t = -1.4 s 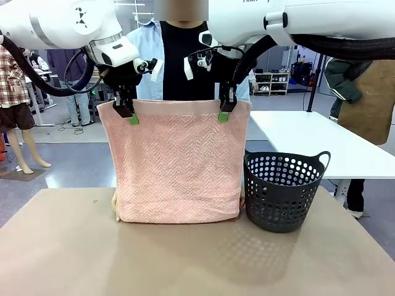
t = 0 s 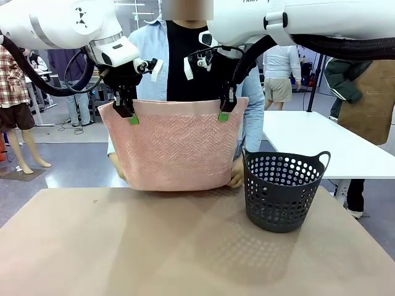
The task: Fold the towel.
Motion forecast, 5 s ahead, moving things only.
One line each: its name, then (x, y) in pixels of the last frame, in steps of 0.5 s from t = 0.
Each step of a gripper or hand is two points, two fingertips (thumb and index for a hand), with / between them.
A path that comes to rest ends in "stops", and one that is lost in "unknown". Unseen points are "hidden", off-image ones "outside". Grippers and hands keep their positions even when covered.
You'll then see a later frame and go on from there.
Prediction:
pink towel: (176, 145) (176, 141) (175, 137) (175, 135) (176, 135) (176, 136) (176, 135) (178, 132) (178, 131) (169, 158) (157, 200)
hand on the left: (128, 176)/(128, 183) (118, 148)/(119, 155) (109, 120)/(111, 127) (102, 97)/(104, 106) (101, 100)/(108, 107) (100, 102)/(112, 109) (100, 102)/(113, 109) (102, 100)/(114, 107) (103, 102)/(115, 109) (99, 136)/(104, 145) (98, 183)/(89, 191)
hand on the right: (231, 177)/(228, 184) (237, 149)/(235, 157) (242, 121)/(242, 129) (247, 99)/(247, 107) (247, 100)/(243, 108) (247, 101)/(239, 109) (248, 100)/(238, 109) (249, 98)/(240, 108) (248, 101)/(240, 110) (234, 136)/(232, 145) (214, 186)/(222, 193)
robot's left gripper: (136, 123)/(136, 122) (136, 123)/(136, 122) (136, 123)/(136, 122) (136, 123)/(136, 122) (136, 123)/(136, 122) (136, 123)/(136, 122) (136, 123)/(136, 122) (131, 127)/(138, 111) (132, 113)/(137, 96) (109, 70)/(104, 52) (22, 82)/(6, 67)
robot's right gripper: (222, 120)/(222, 120) (222, 120)/(222, 120) (222, 120)/(222, 120) (222, 120)/(222, 120) (222, 120)/(222, 120) (222, 119)/(222, 120) (222, 119)/(222, 120) (223, 110)/(224, 121) (224, 98)/(224, 109) (254, 60)/(248, 74) (339, 59)/(327, 69)

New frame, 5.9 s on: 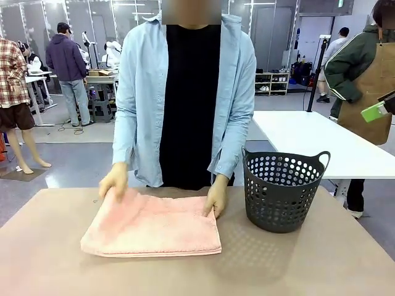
pink towel: (156, 225) (184, 227) (178, 234) stops
black perforated basket: (282, 190) (282, 190) (282, 190) (282, 190) (282, 190) (282, 189) (291, 148) (301, 117) (305, 116) stops
hand on the left: (118, 199)/(105, 196) (203, 199)/(202, 206) (188, 181)/(185, 185) (142, 187)/(137, 192) outside (152, 188)/(147, 194) (191, 187)/(185, 193) (239, 178)/(233, 183) (261, 172)/(254, 177) (257, 175)/(250, 180) (255, 179)/(248, 184)
hand on the right: (204, 216)/(215, 217) (207, 211)/(215, 218) (195, 216)/(210, 226) (214, 204)/(217, 211) (239, 179)/(236, 183) (255, 160)/(264, 160) (268, 128)/(280, 123) (280, 109)/(286, 103) (285, 114)/(290, 102) (279, 115)/(285, 101) outside
robot's left gripper: outside outside outside outside outside outside outside outside outside (59, 167)/(39, 167) (98, 192)/(80, 205)

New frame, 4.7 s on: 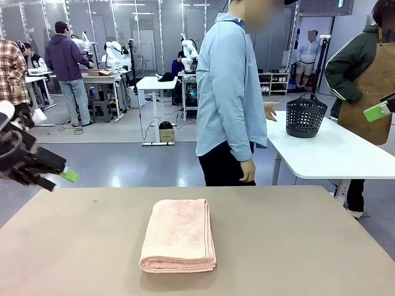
pink towel: (178, 237) (178, 237) (178, 237) (178, 237) (178, 237) (181, 237) (185, 236) (187, 236) (187, 236) (187, 237) (178, 236)
hand on the left: (252, 178)/(245, 182) (257, 179)/(250, 185) (268, 181)/(263, 187) (263, 174)/(256, 179) (260, 169)/(253, 175) (260, 168)/(253, 174) (260, 169)/(253, 175) stops
robot's left gripper: (75, 181)/(55, 188) (116, 197)/(98, 212) (142, 204)/(126, 222) (150, 212)/(135, 231) (160, 217)/(146, 235) (165, 220)/(152, 238) (166, 228)/(163, 233) (166, 229)/(164, 232) (166, 229)/(165, 232) (166, 230)/(165, 232) (163, 230)/(162, 232)

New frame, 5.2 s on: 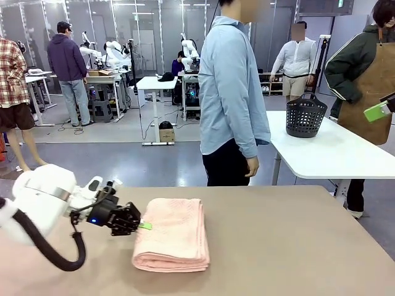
pink towel: (172, 236) (124, 237) (80, 233) (54, 235) (52, 236) stops
robot's left gripper: (151, 229)/(149, 231) (103, 226)/(102, 228) (60, 224)/(58, 226) (32, 227)/(30, 229) (29, 221)/(21, 231) (29, 219)/(18, 231) (28, 214)/(14, 230) (28, 215)/(15, 230) (28, 215)/(15, 230) (28, 215)/(15, 230) (7, 185)/outside

